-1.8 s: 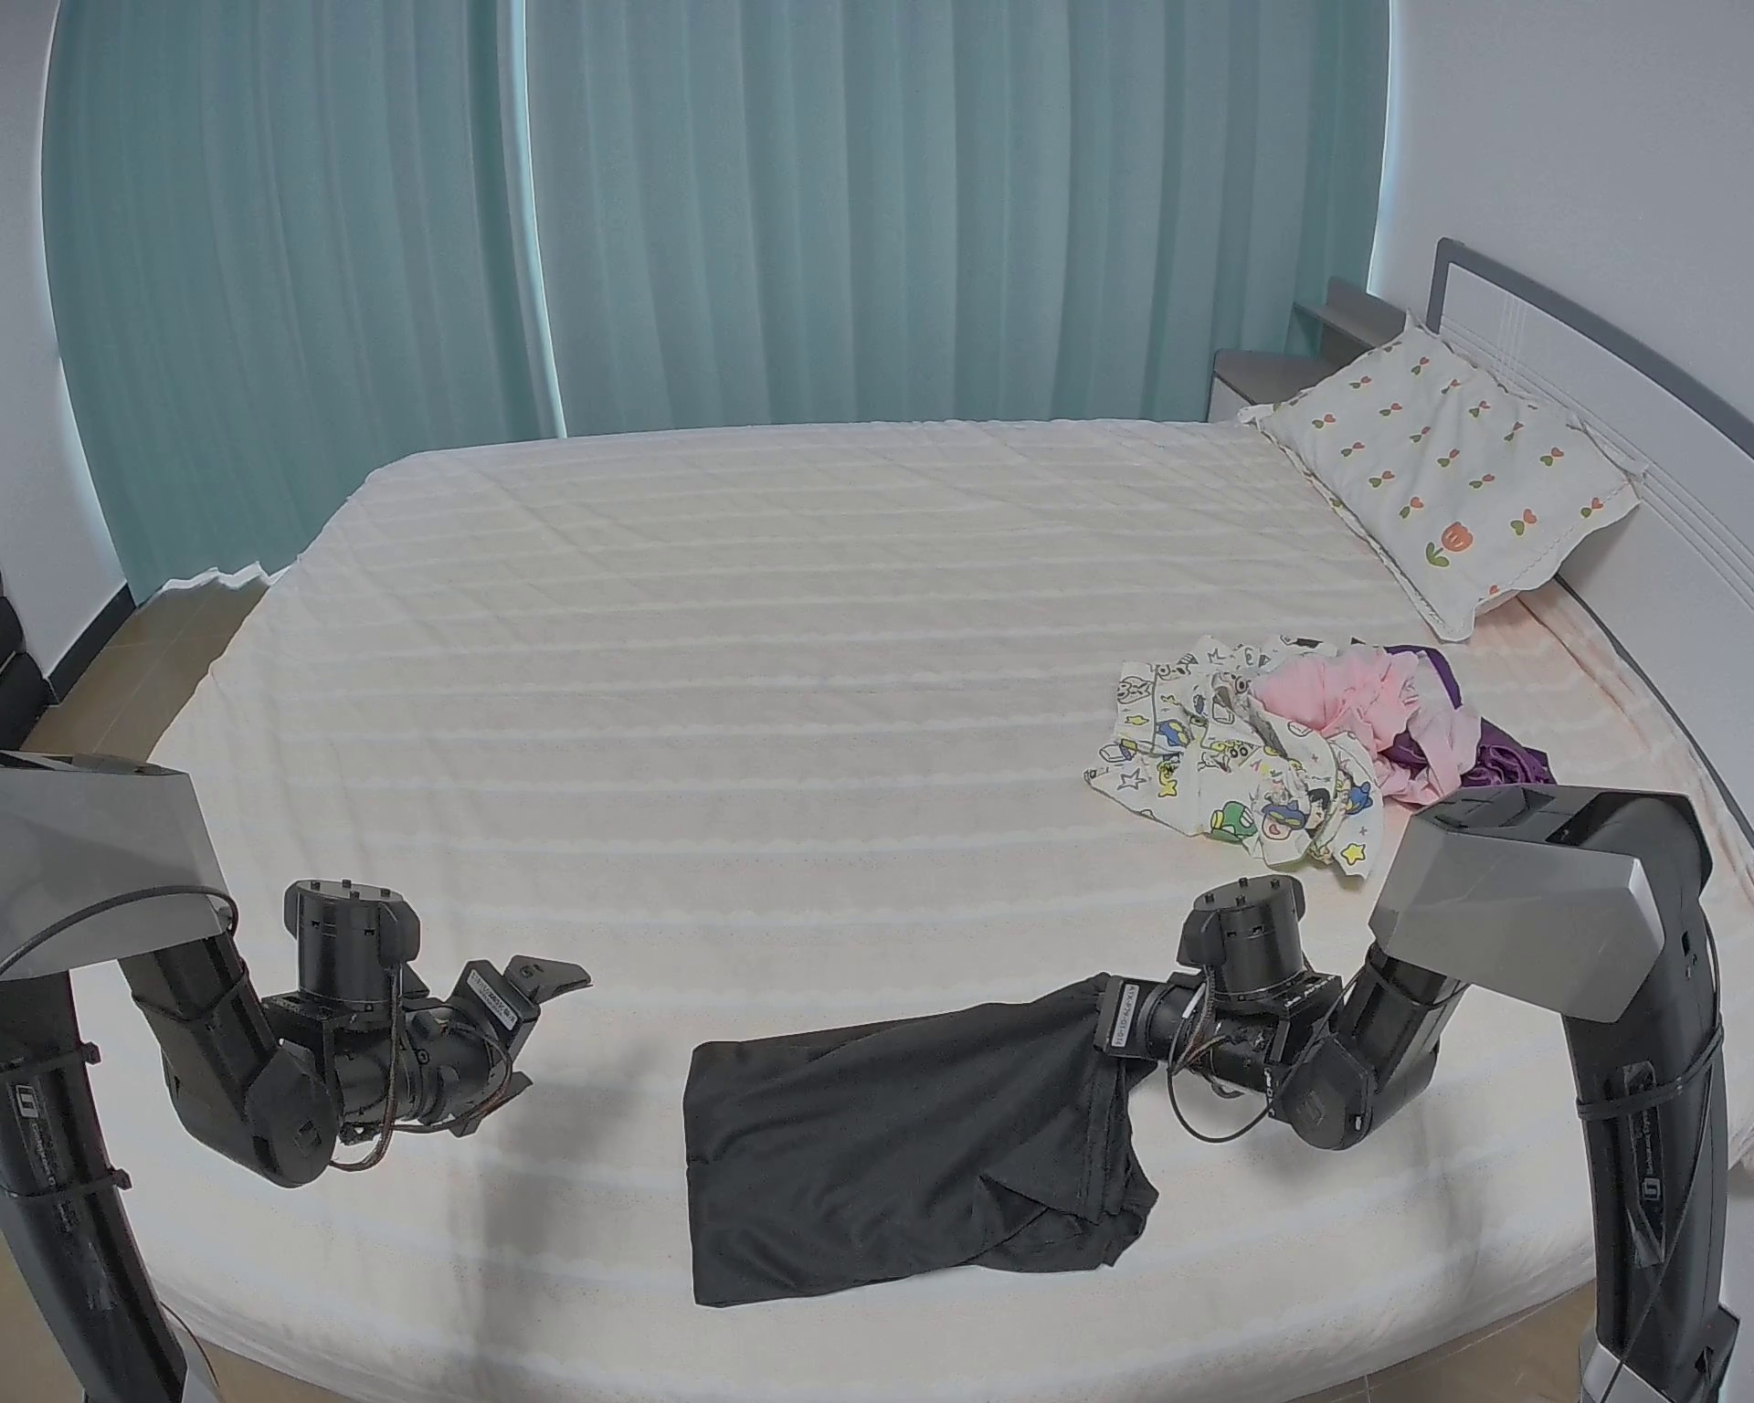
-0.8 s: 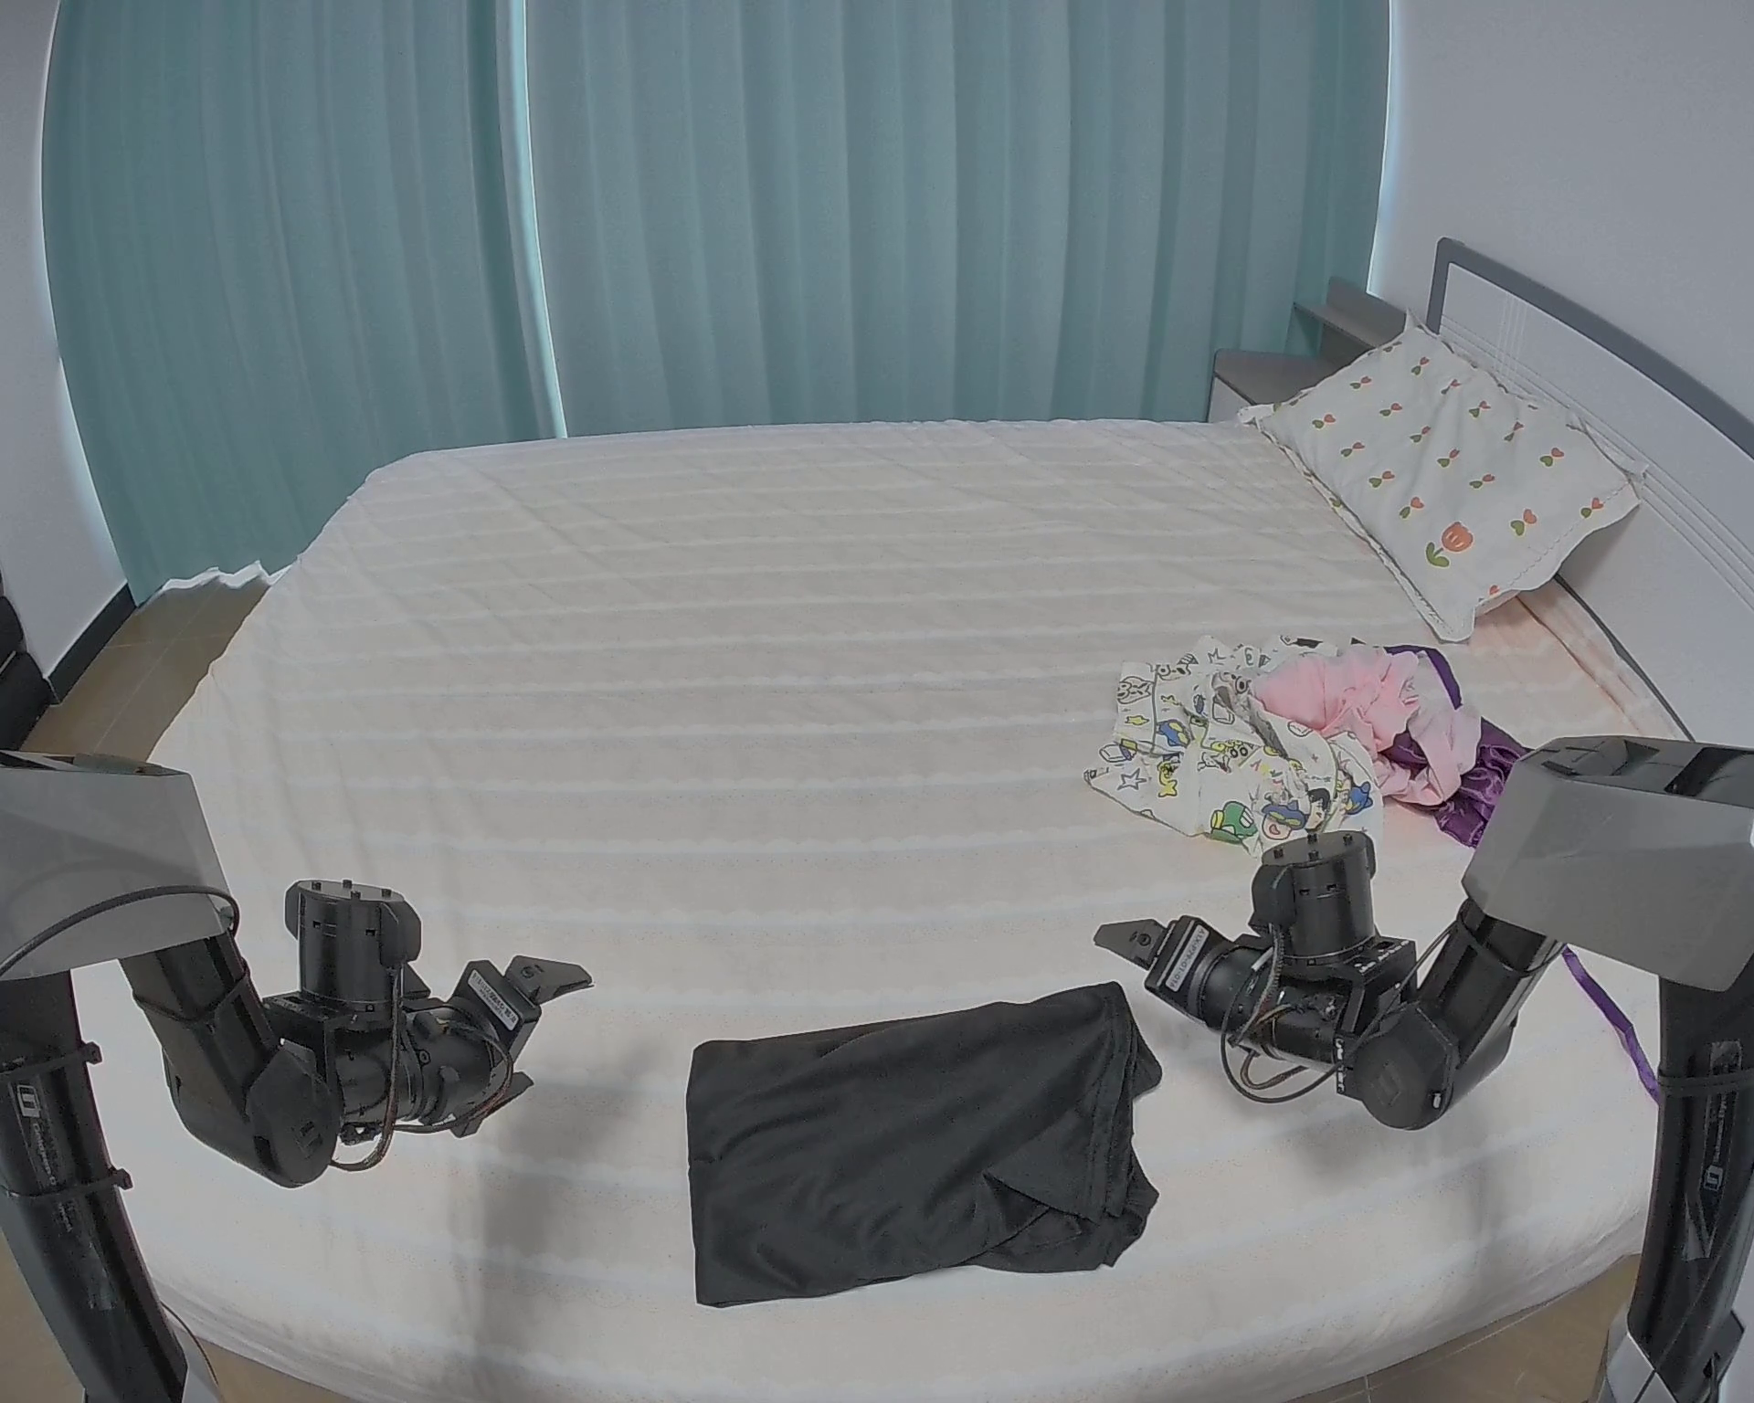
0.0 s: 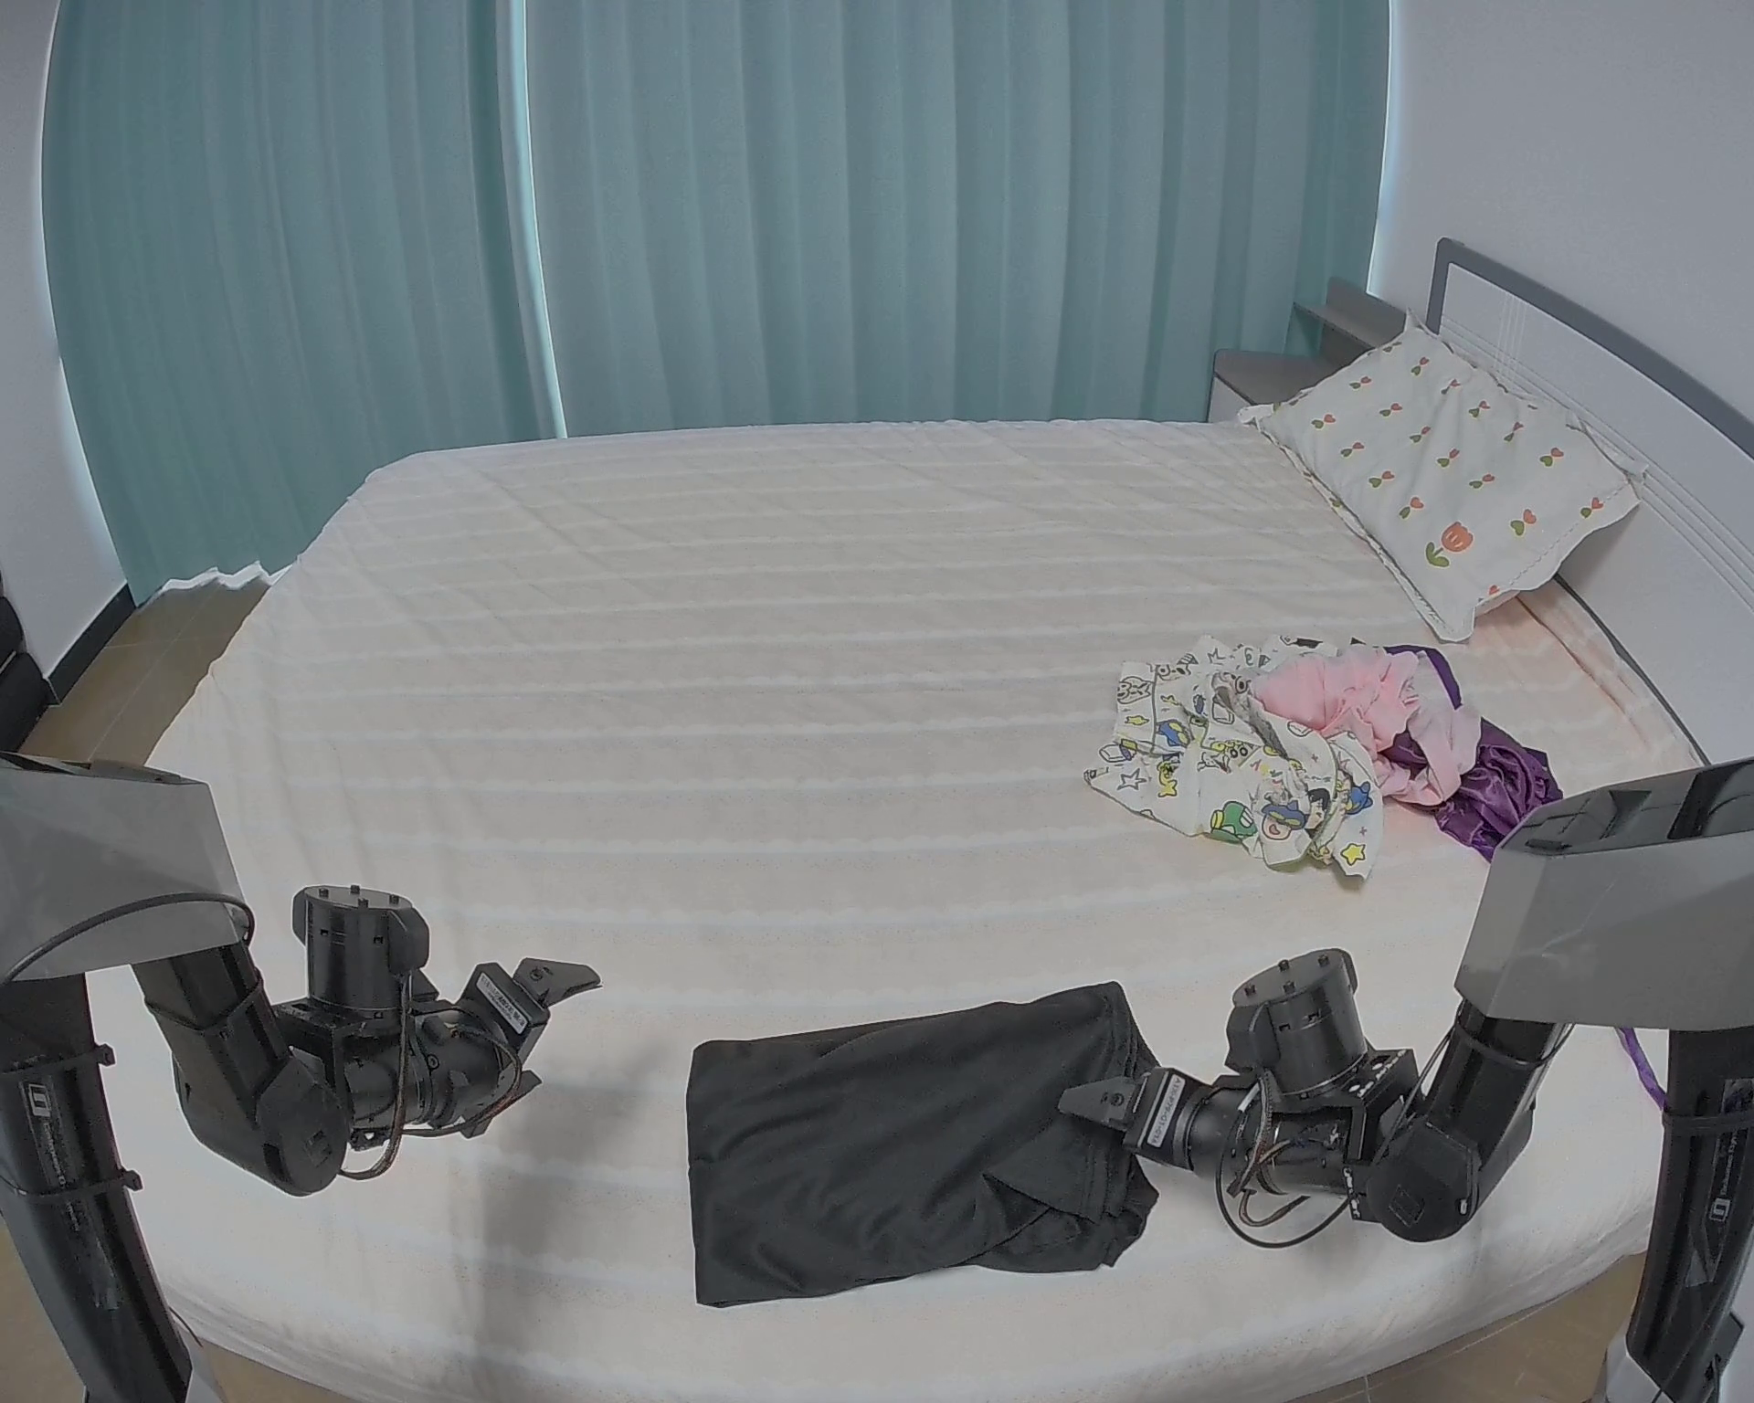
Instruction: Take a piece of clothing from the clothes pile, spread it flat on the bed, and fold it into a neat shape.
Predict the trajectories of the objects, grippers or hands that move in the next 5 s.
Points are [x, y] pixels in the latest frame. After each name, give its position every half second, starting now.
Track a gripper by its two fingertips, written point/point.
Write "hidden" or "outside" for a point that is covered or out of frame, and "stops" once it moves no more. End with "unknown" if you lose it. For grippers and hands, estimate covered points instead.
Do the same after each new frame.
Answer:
black folded garment: [915, 1145] [915, 1145] [918, 1148] [924, 1149] [929, 1151] [929, 1151] [929, 1151] [931, 1148] [940, 1145] [940, 1145] [935, 1113]
robot's right gripper: [1070, 1094]/[1170, 1139] [1048, 1139]/[1114, 1159] [1089, 1170]/[1095, 1172] [1152, 1200]/[1158, 1201] [1130, 1164]/[1231, 1172] [1076, 982]/[1163, 1027] [1053, 974]/[1136, 1017] [1124, 970]/[1129, 974] [1144, 962]/[1148, 965] [1125, 972]/[1205, 1038] [1103, 1103]/[1198, 1146]

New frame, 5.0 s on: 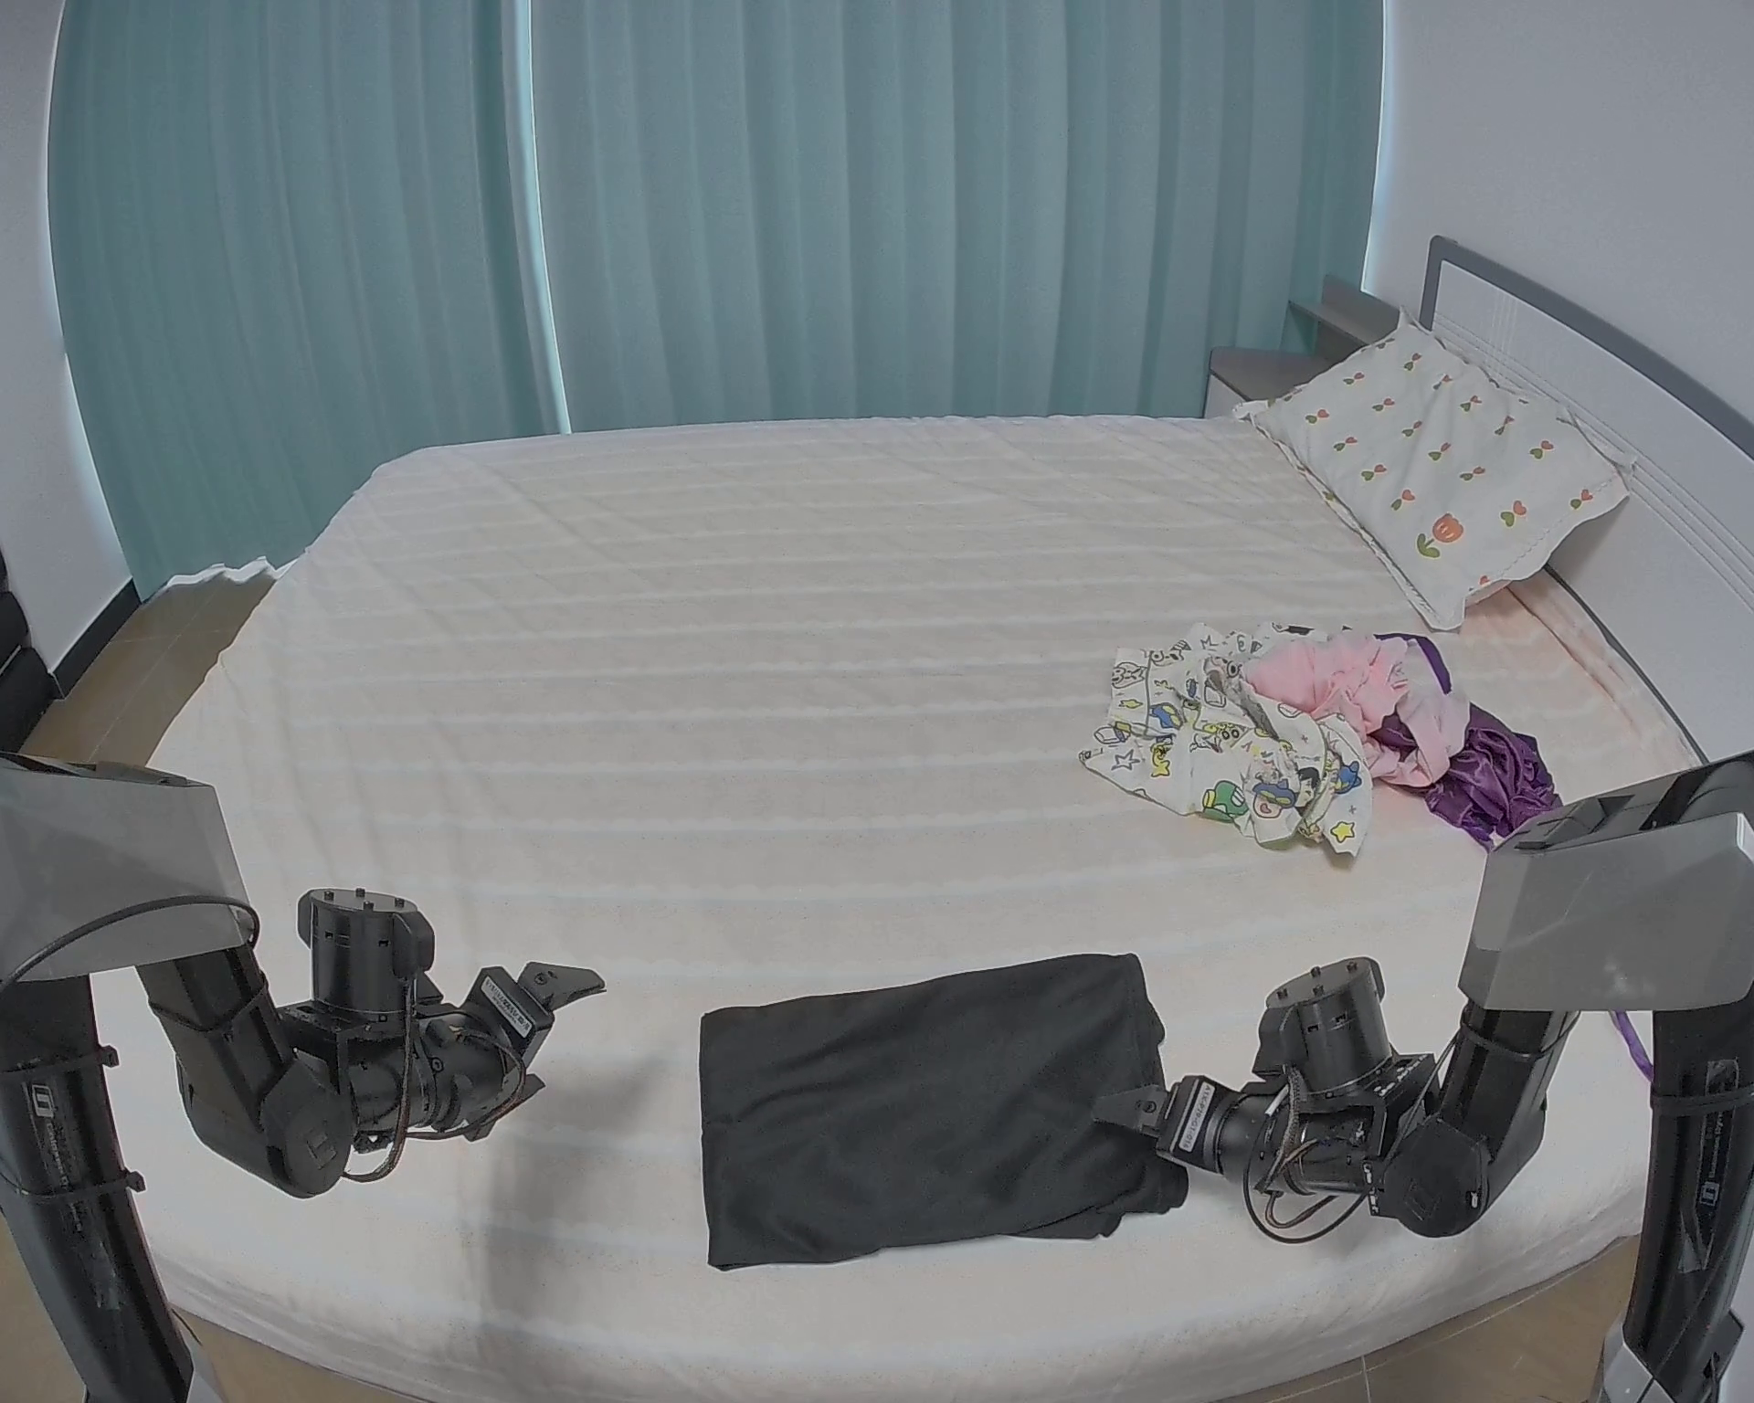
black folded garment: [935, 1113] [932, 1102] [937, 1104] [941, 1107] [946, 1110] [893, 1110] [841, 1110] [837, 1114] stops
robot's left gripper: [538, 1078]/[598, 983] [539, 1080]/[598, 984] [539, 1080]/[599, 985] [539, 1080]/[599, 985] [553, 1083]/[615, 990] [563, 1089]/[627, 997] [563, 1089]/[633, 1004] [558, 1087]/[657, 1043] [594, 1134]/[701, 1106] stops
robot's right gripper: [1103, 1103]/[1198, 1146] [1109, 1125]/[1172, 1151] [1173, 1168]/[1179, 1170] [1165, 1176]/[1204, 1183] [1150, 1072]/[1233, 1119] [1145, 1051]/[1219, 1109] stops

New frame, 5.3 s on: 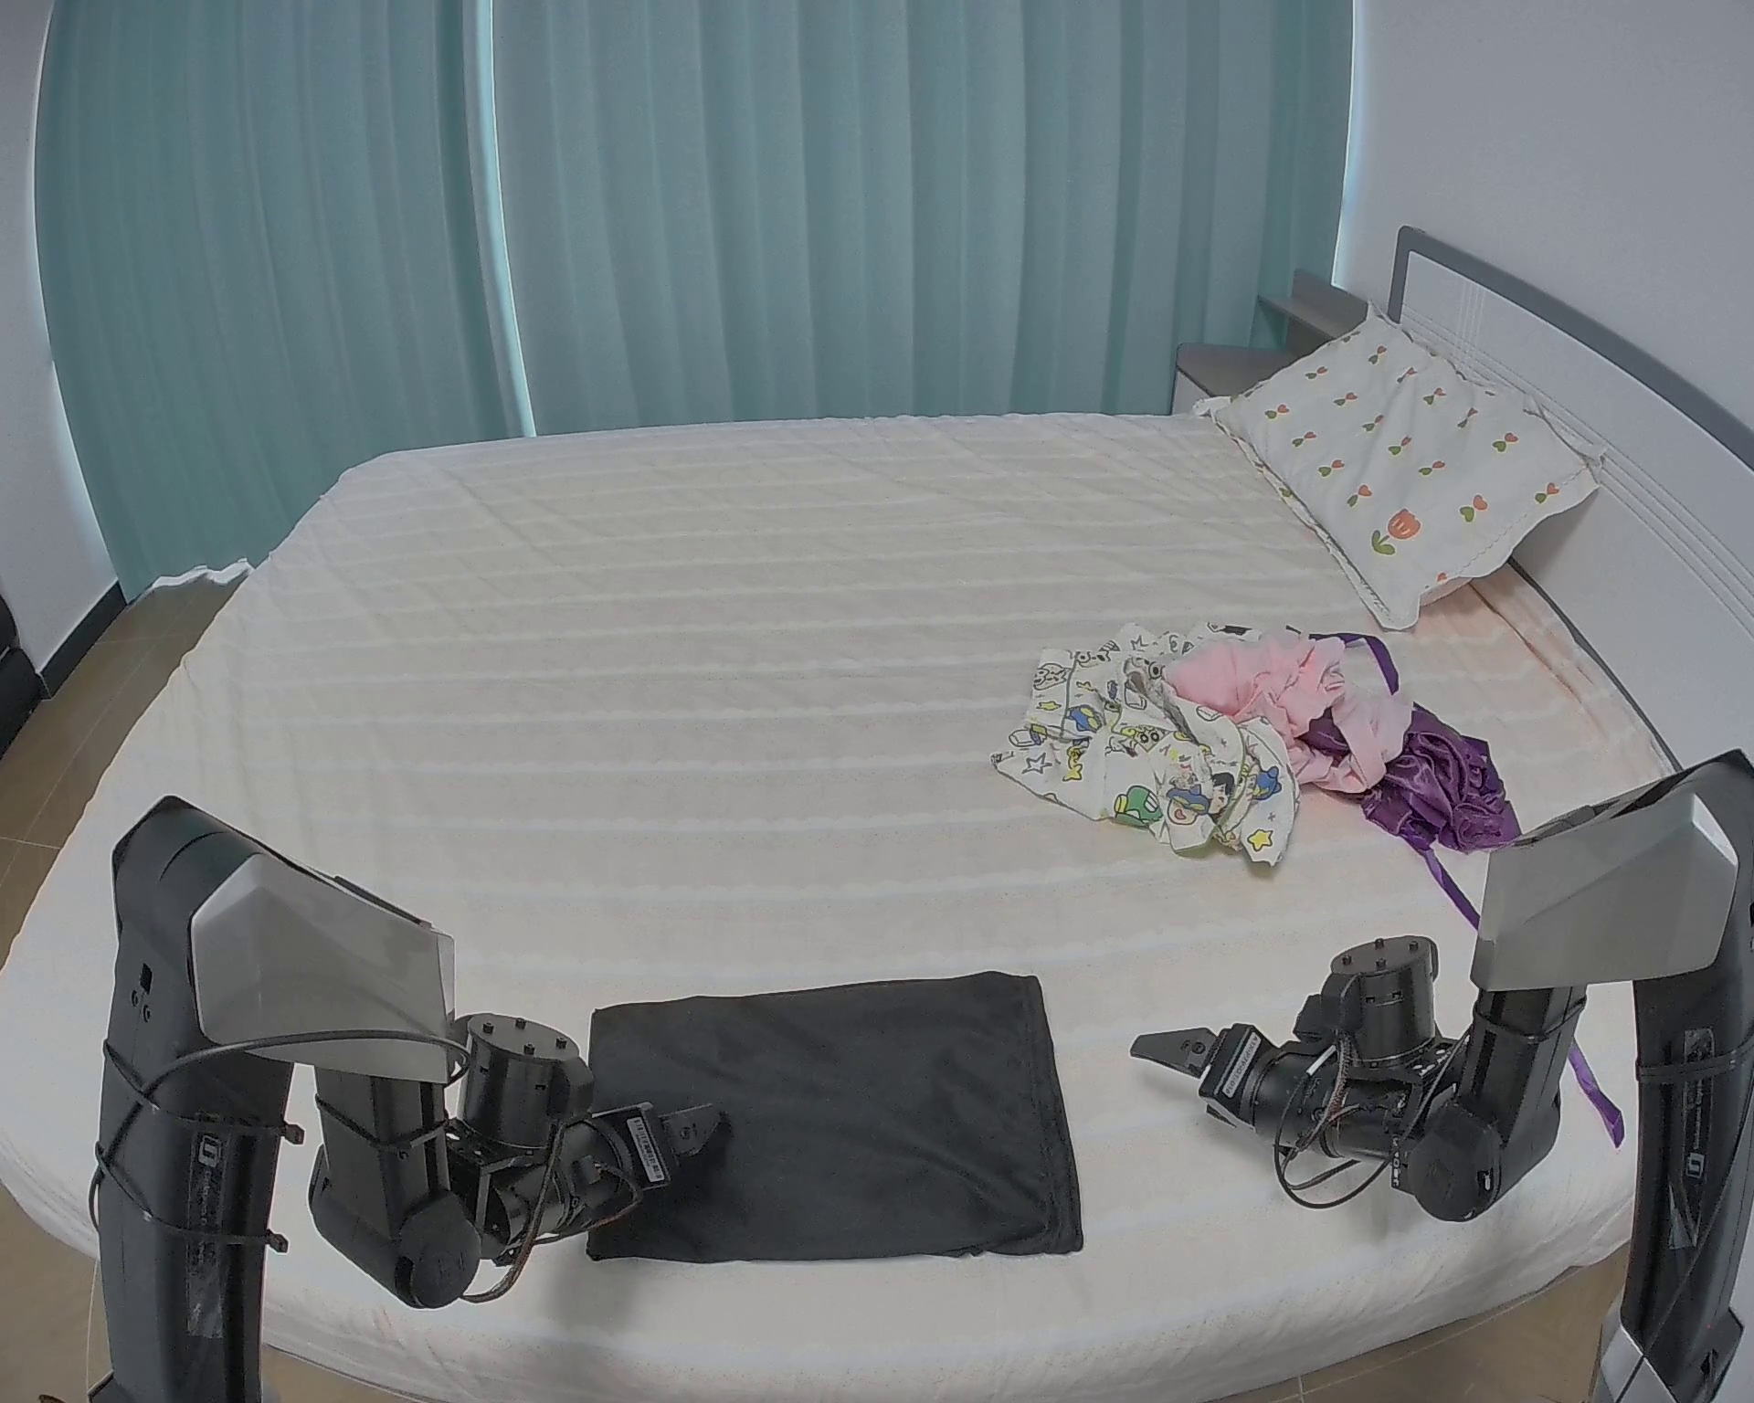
black folded garment: [830, 1121] [829, 1120] [828, 1119] [825, 1123] [816, 1134] [808, 1145] [810, 1162] [810, 1160] [808, 1136] stops
robot's left gripper: [599, 1137]/[708, 1111] [642, 1127]/[662, 1123] [642, 1111]/[651, 1108] [630, 1115]/[638, 1112] [611, 1123]/[620, 1119] [586, 1124]/[594, 1121] [572, 1133]/[603, 1121] [528, 1139]/[624, 1088] [532, 1116]/[622, 1060] stops
robot's right gripper: [1140, 1042]/[1212, 1101] [1137, 1045]/[1210, 1104] [1137, 1047]/[1210, 1106] [1137, 1048]/[1210, 1106] [1137, 1048]/[1211, 1106] [1137, 1047]/[1211, 1106] [1137, 1047]/[1210, 1106] [1137, 1047]/[1210, 1105] [1098, 1004]/[1175, 1063] [994, 964]/[1085, 1020] [978, 995]/[1038, 1028]

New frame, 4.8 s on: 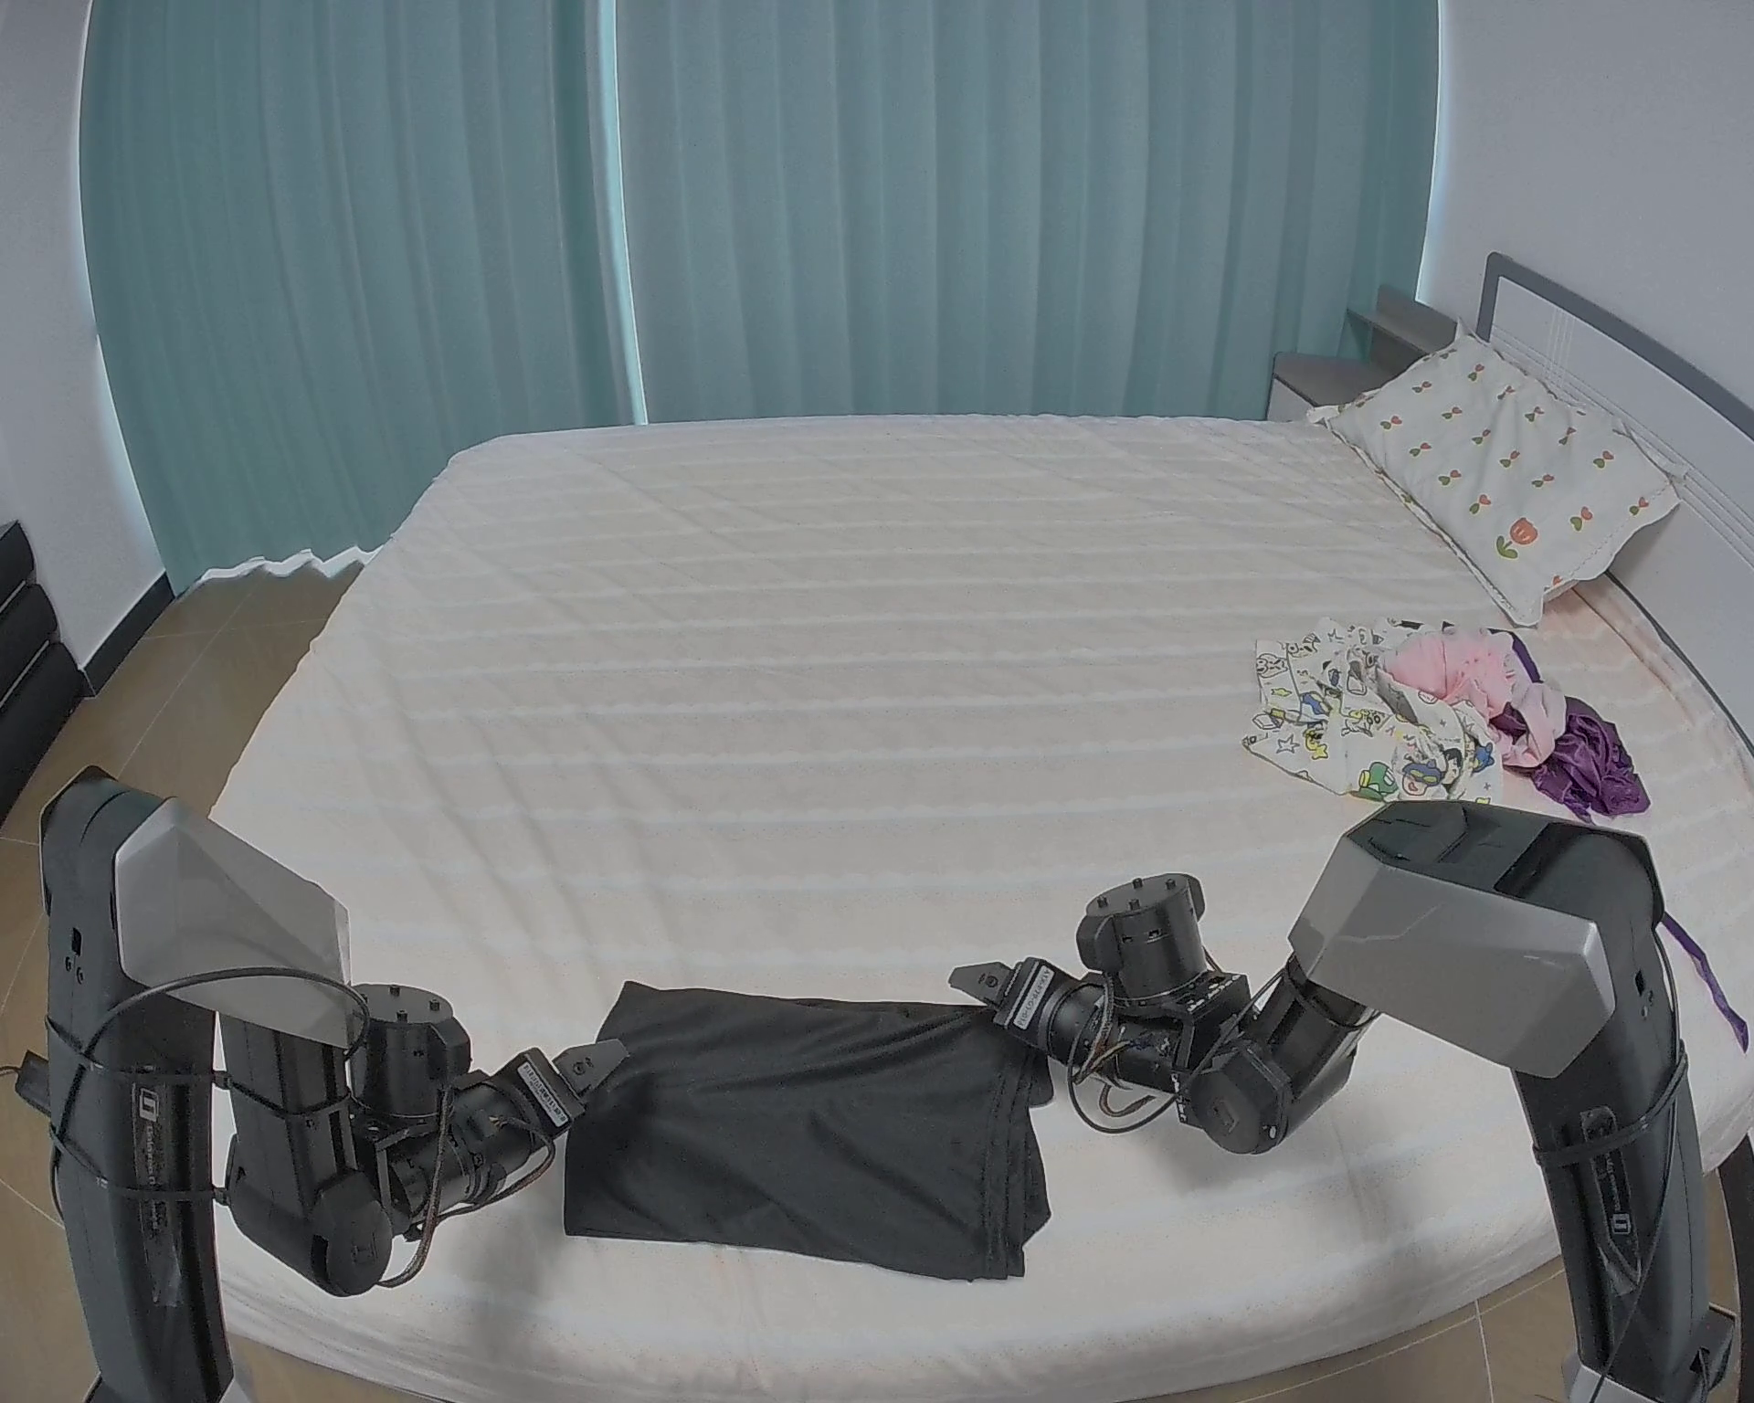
black folded garment: [808, 1129] [811, 1129] [819, 1127] [823, 1119] [824, 1107] [828, 1066] stops
robot's left gripper: [535, 1112]/[618, 1050] [536, 1112]/[619, 1050] [537, 1112]/[620, 1050] [537, 1112]/[620, 1050] [537, 1112]/[620, 1049] [536, 1110]/[619, 1048] [535, 1110]/[618, 1048] [535, 1109]/[618, 1047] [536, 1112]/[619, 1051] [568, 1137]/[668, 1100] [583, 1137]/[672, 1121]
robot's right gripper: [964, 972]/[1056, 1025] [1019, 1006]/[1026, 1009] [1035, 997]/[1041, 1001] [996, 969]/[1085, 1024] [1007, 1005]/[1102, 1063] [970, 1063]/[1074, 1107] [952, 1119]/[1053, 1147] [1034, 1183]/[1041, 1183] [994, 1167]/[1081, 1176] [1006, 1075]/[1108, 1106] [1012, 1058]/[1113, 1091]

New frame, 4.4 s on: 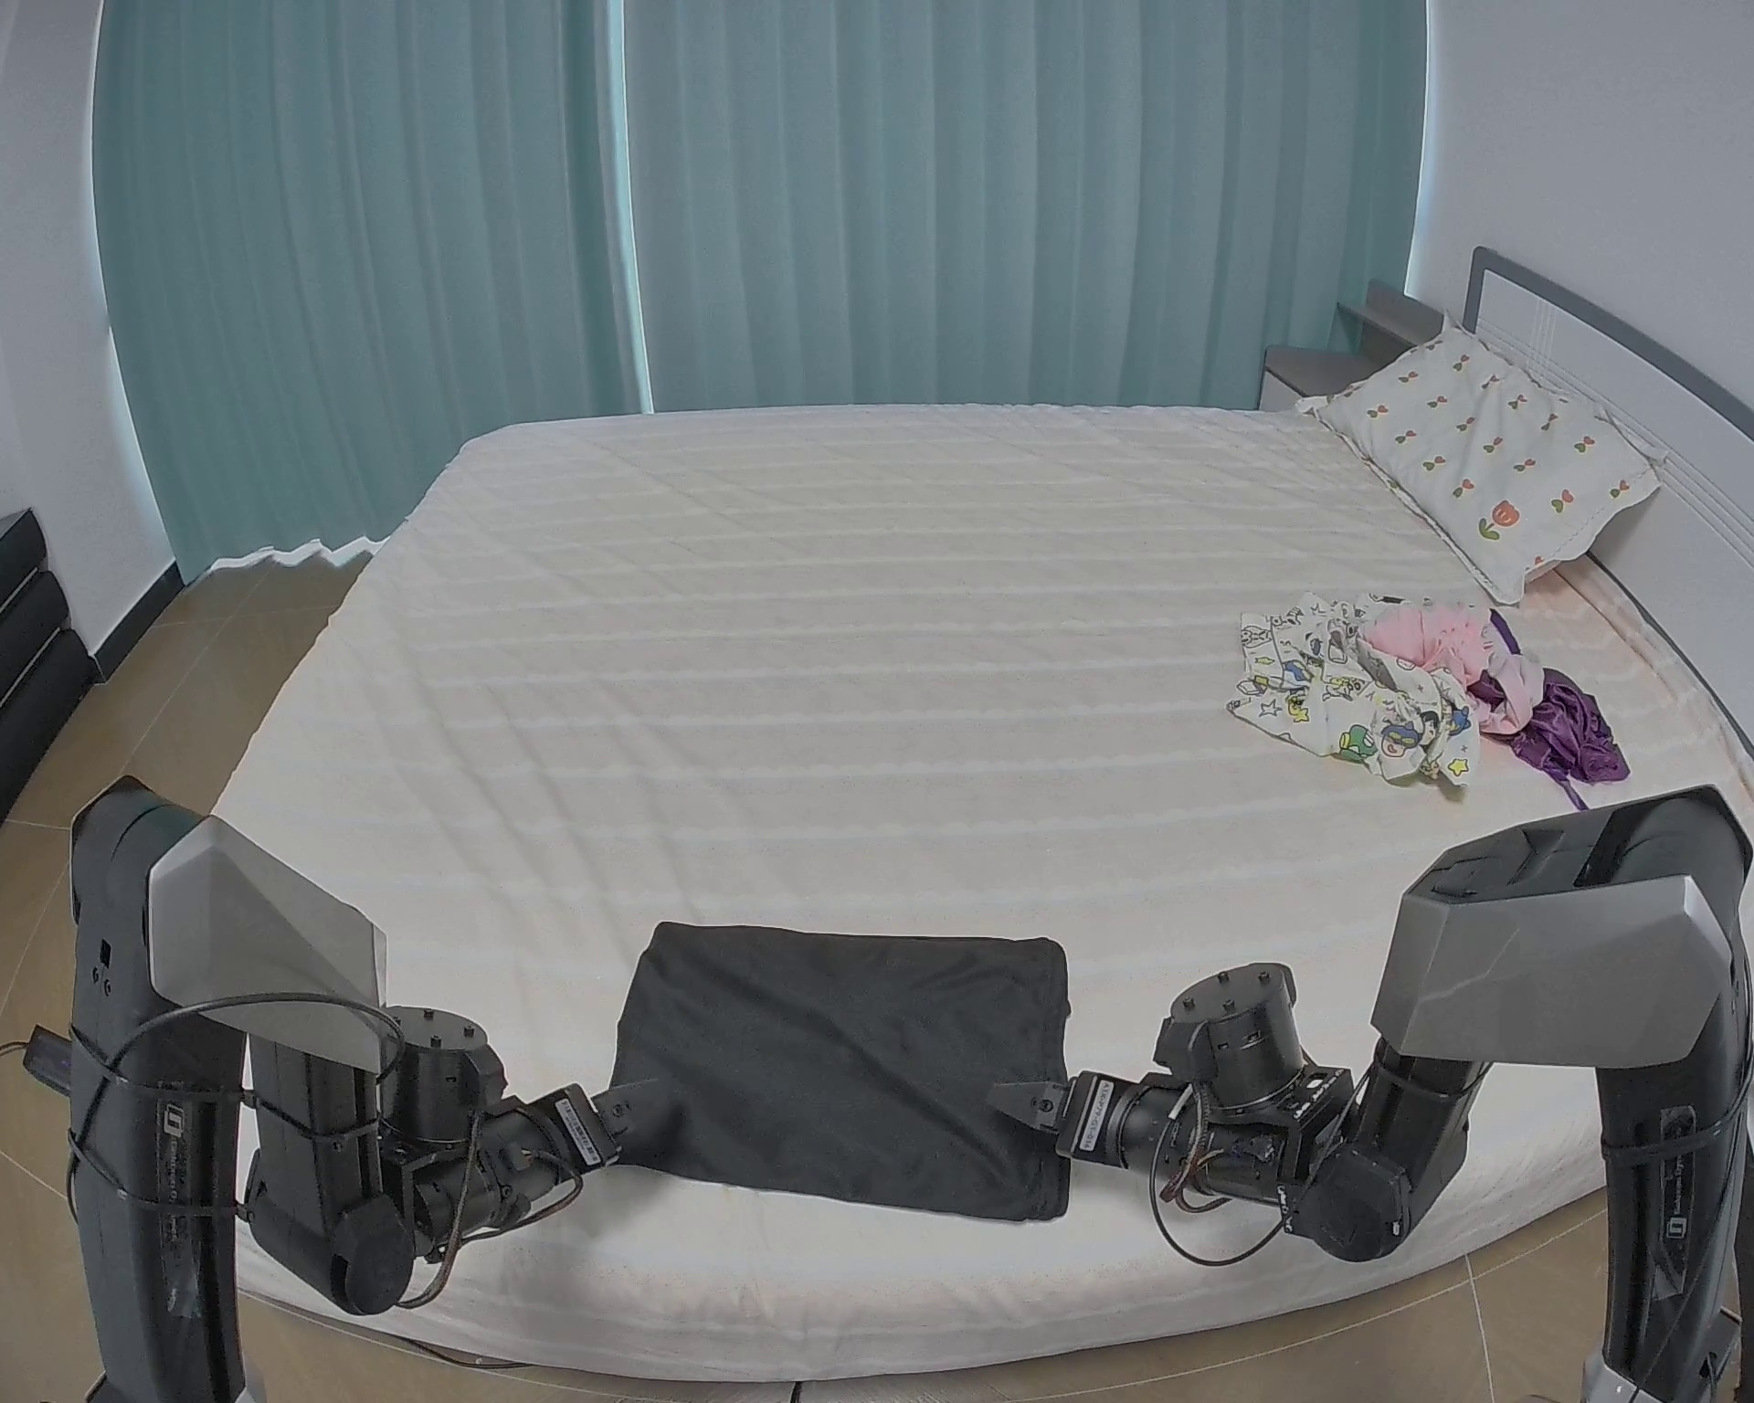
robot's left gripper: [559, 1131]/[656, 1088] [575, 1137]/[680, 1114] [605, 1167]/[612, 1166] [592, 1179]/[599, 1178] [525, 1162]/[631, 1138] [416, 1015]/[513, 970] [255, 954]/[336, 900] [140, 1065]/[230, 1071] [61, 1144]/[179, 1193] [65, 1151]/[192, 1221] [91, 1171]/[220, 1247]
robot's right gripper: [1000, 1089]/[1104, 1116] [1012, 1059]/[1113, 1092] [1012, 1056]/[1113, 1090] [1014, 1055]/[1114, 1089] [1036, 1024]/[1134, 1063] [1216, 883]/[1306, 942] [1489, 892]/[1566, 916] [1606, 1114]/[1681, 1089] [1649, 1160]/[1737, 1107] [1677, 1147]/outside [1644, 1185]/[1740, 1121]

